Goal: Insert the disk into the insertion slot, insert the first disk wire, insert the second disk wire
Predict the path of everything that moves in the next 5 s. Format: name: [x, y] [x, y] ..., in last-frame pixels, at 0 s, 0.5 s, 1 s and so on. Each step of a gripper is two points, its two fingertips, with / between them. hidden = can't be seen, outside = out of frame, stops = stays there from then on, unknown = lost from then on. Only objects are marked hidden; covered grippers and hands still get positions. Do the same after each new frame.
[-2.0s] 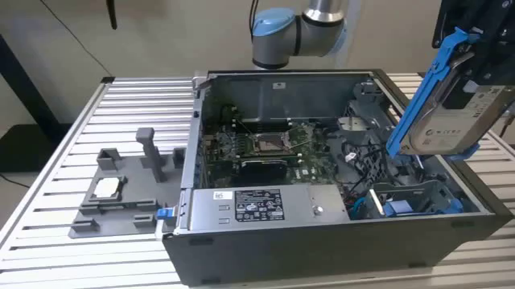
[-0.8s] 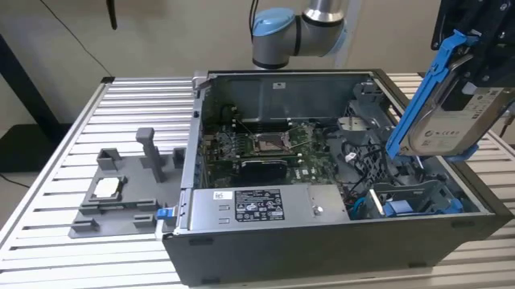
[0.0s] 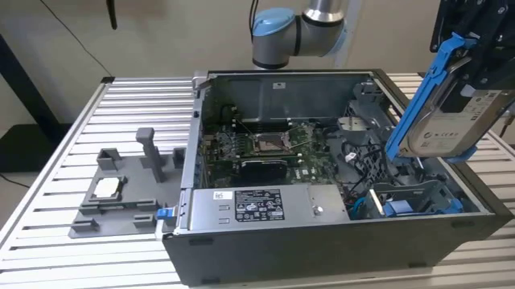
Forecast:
hard disk in blue caddy: [463, 103] [462, 105] [460, 109] [457, 113] [455, 119] [453, 124] [451, 128] [449, 132] [447, 138] [445, 144] [444, 148]
gripper: [436, 99]/[448, 110] [435, 101]/[446, 112] [432, 105]/[443, 116] [429, 110]/[440, 121] [427, 115]/[438, 127] [424, 120]/[435, 132] [422, 125]/[432, 137] [424, 129]/[434, 141] [424, 134]/[434, 146] [421, 139]/[432, 151] [419, 143]/[429, 155]

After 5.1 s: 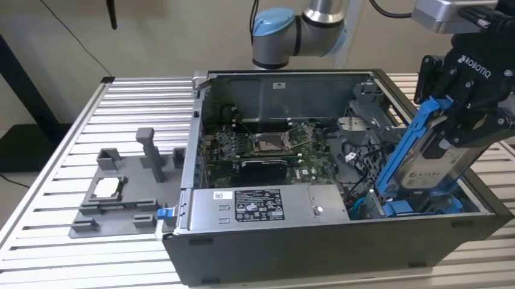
hard disk in blue caddy: [443, 149] [442, 150] [441, 153] [439, 155] [438, 156] [438, 158] [437, 160] [435, 162] [434, 164] stops
gripper: [419, 143]/[429, 156] [418, 145]/[427, 158] [416, 147]/[426, 160] [415, 149]/[425, 162] [414, 151]/[423, 164] [413, 153]/[422, 166] [414, 153]/[423, 166] [412, 156]/[421, 169] [411, 157]/[420, 170] stops

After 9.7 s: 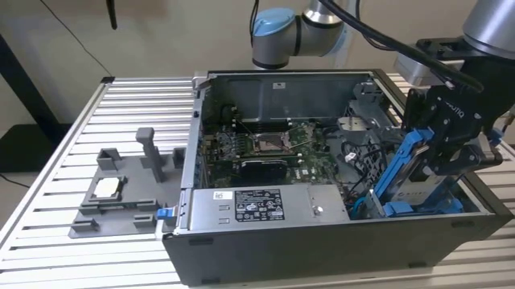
hard disk in blue caddy: [429, 173] [421, 186] [413, 198] [405, 211] [398, 221] stops
gripper: [406, 166]/[415, 178] [406, 166]/[414, 179] [403, 170]/[412, 182] [404, 170]/[412, 182] [403, 166]/[414, 183] [407, 160]/[418, 177] [404, 154]/[414, 171] [404, 147]/[415, 164] [412, 145]/[422, 162] [420, 143]/[432, 160] [421, 143]/[433, 160]

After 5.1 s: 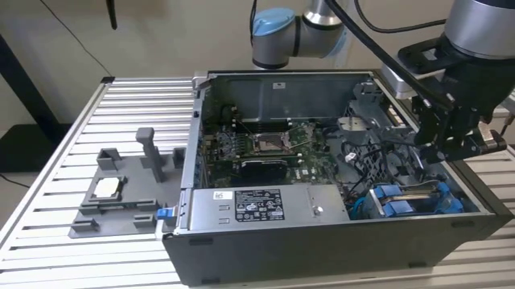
gripper: [421, 143]/[433, 160] [420, 144]/[432, 161] [421, 144]/[434, 160] [422, 144]/[434, 160] [421, 144]/[433, 160] [420, 144]/[432, 160] [421, 146]/[429, 157] [423, 149]/[427, 154] [423, 149]/[427, 154] [424, 150]/[428, 155] [427, 152]/[430, 157]

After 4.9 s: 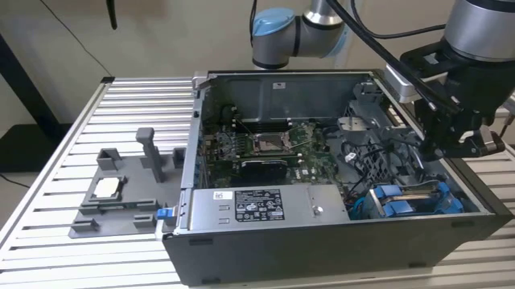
gripper: [426, 152]/[430, 157] [428, 154]/[432, 159] [427, 157]/[431, 162] [427, 159]/[431, 164] [426, 161]/[430, 166] [425, 163]/[429, 168] [424, 164]/[427, 169] [422, 166]/[426, 171] [421, 167]/[425, 172] stops

